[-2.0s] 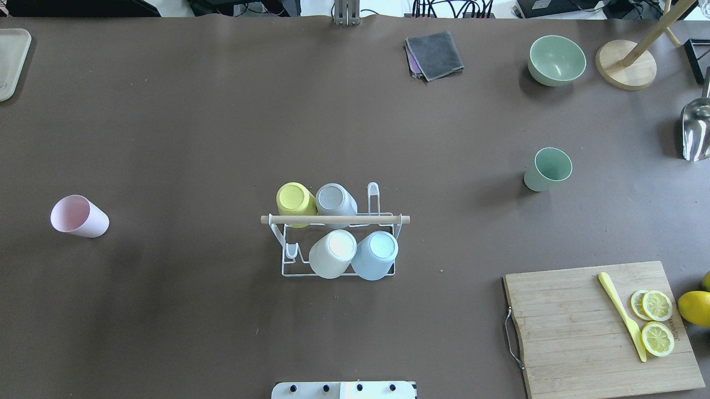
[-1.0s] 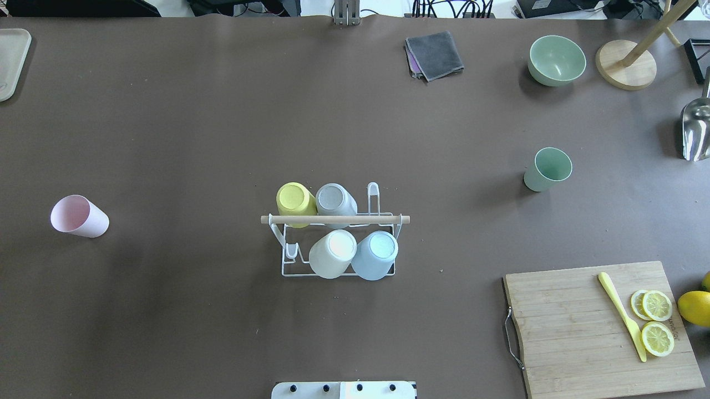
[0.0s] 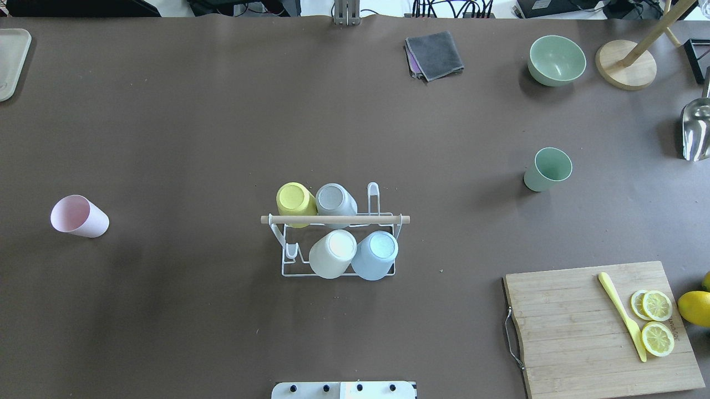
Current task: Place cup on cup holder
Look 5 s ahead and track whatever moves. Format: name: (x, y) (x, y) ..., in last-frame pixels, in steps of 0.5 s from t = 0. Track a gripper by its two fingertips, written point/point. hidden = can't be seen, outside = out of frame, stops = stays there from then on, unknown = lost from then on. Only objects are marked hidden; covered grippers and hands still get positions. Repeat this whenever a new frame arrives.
robot's left gripper: outside outside outside outside outside outside outside outside outside/(6, 121) outside/(39, 115) (22, 121)/(67, 128)
robot's right gripper: outside (675, 151)/outside (618, 147)/(656, 135) (570, 143)/(607, 121) (529, 135)/(561, 112) (506, 147)/(532, 120) (506, 167)/(525, 137) (512, 182)/(526, 151) (515, 190)/(526, 157) (519, 191)/(528, 157) (526, 195)/(533, 161)

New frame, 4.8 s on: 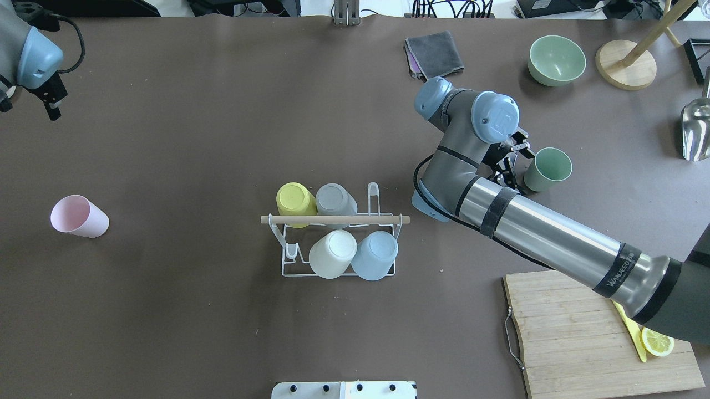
green cup: (548, 170) (548, 170) (548, 170) (552, 168) (560, 167) (564, 166) (580, 165) (615, 145) (629, 131) hidden hidden
robot's left gripper: (8, 110)/(53, 119) (37, 134)/(82, 141) (47, 149)/(91, 156) (53, 158)/(97, 163) (66, 174)/(109, 179) (66, 191)/(106, 197) (63, 201)/(103, 207) (68, 208)/(108, 211) (71, 212)/(112, 216) (70, 213)/(111, 217) (68, 217)/(109, 222)
robot's right gripper: (522, 193)/(530, 160) (531, 195)/(537, 161) (537, 194)/(543, 160) (543, 194)/(548, 160) (550, 196)/(555, 163) (555, 194)/(558, 167) (571, 191)/(574, 166) (603, 171)/(606, 145) (609, 159)/(612, 132) (591, 152)/(594, 125) (607, 153)/(611, 125)

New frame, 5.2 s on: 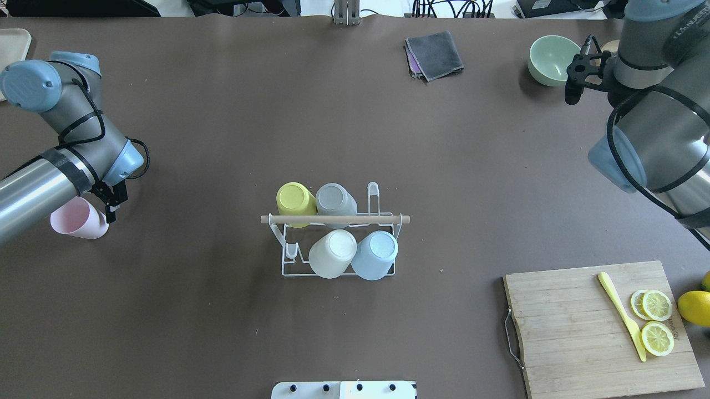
green cup: hidden (632, 125) (611, 133) (584, 118) (565, 99) (549, 76) (478, 116) (410, 156) (387, 147) (377, 144) (367, 156)
pink cup: (80, 217) (80, 218) (80, 218) (82, 219) (66, 213) (23, 193) (6, 169) (0, 146) hidden (34, 89) (96, 67)
robot's left gripper: (66, 218)/(108, 223) (64, 220)/(105, 225) (67, 223)/(107, 228) (71, 227)/(104, 231) (58, 222)/(91, 228) (12, 204)/(49, 211) outside/(9, 199) outside/(9, 165) outside/(28, 137) (28, 88)/(57, 108) (95, 45)/(123, 66)
robot's right gripper: (615, 155)/(621, 127) (607, 149)/(619, 119) (583, 151)/(593, 123) (549, 133)/(561, 107) (530, 107)/(544, 82) (515, 73)/(532, 53) (453, 91)/(474, 75) (378, 151)/(404, 132) (355, 138)/(383, 119) (349, 135)/(377, 117) (337, 151)/(365, 133)

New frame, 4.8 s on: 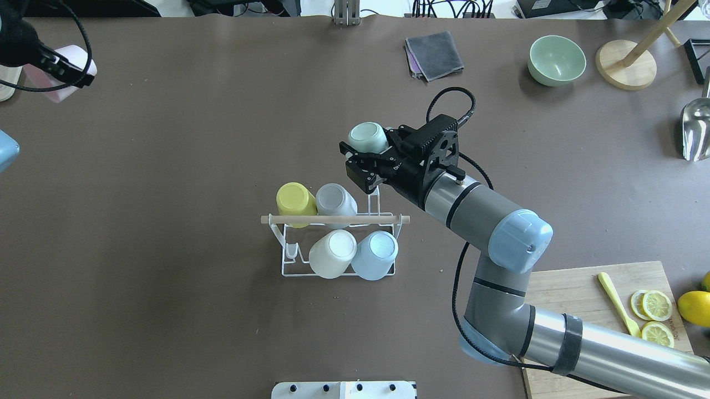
green cup: (369, 150) (364, 165) (365, 167) (366, 168) (368, 168) (373, 184) (376, 196) stops
pink cup: (61, 73) (141, 60) (203, 92) (255, 141) (276, 203) (285, 225) (293, 234) (294, 235) (294, 236) (293, 238) (290, 248)
robot's left gripper: (61, 59)/(89, 80) (142, 45)/(168, 66) (204, 58)/(229, 81) (262, 125)/(288, 149) (274, 180)/(304, 207) (282, 209)/(310, 236) (292, 213)/(320, 240) (292, 213)/(320, 240) (291, 214)/(318, 241) (291, 216)/(318, 243) (287, 219)/(313, 245)
robot's right gripper: (341, 143)/(369, 126) (335, 161)/(362, 143) (337, 166)/(363, 148) (339, 164)/(365, 146) (339, 163)/(366, 145) (337, 168)/(373, 143) (336, 168)/(373, 143) (335, 167)/(372, 142) (330, 166)/(368, 139) (340, 162)/(382, 133) (414, 155)/(455, 133)

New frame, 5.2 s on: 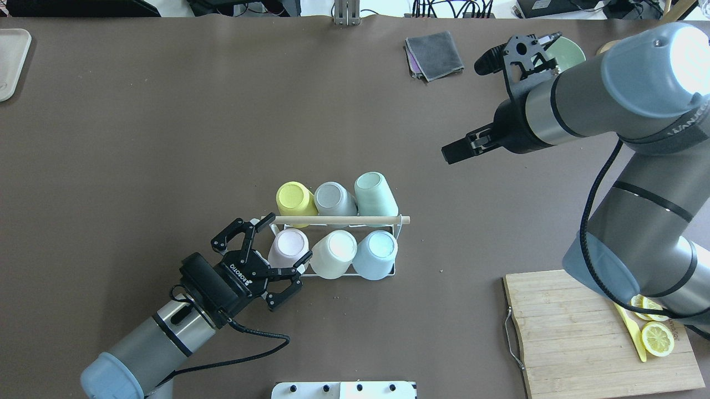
robot's left gripper: (280, 218)/(309, 248) (268, 213)/(304, 249) (253, 165)/(293, 202) (210, 83)/(251, 120) (108, 45)/(148, 78) (45, 103)/(86, 126) outside/(24, 153) outside outside outside outside
robot's right gripper: (445, 153)/(487, 135) (526, 137)/(571, 126) (646, 148)/(696, 149) outside outside outside outside stops

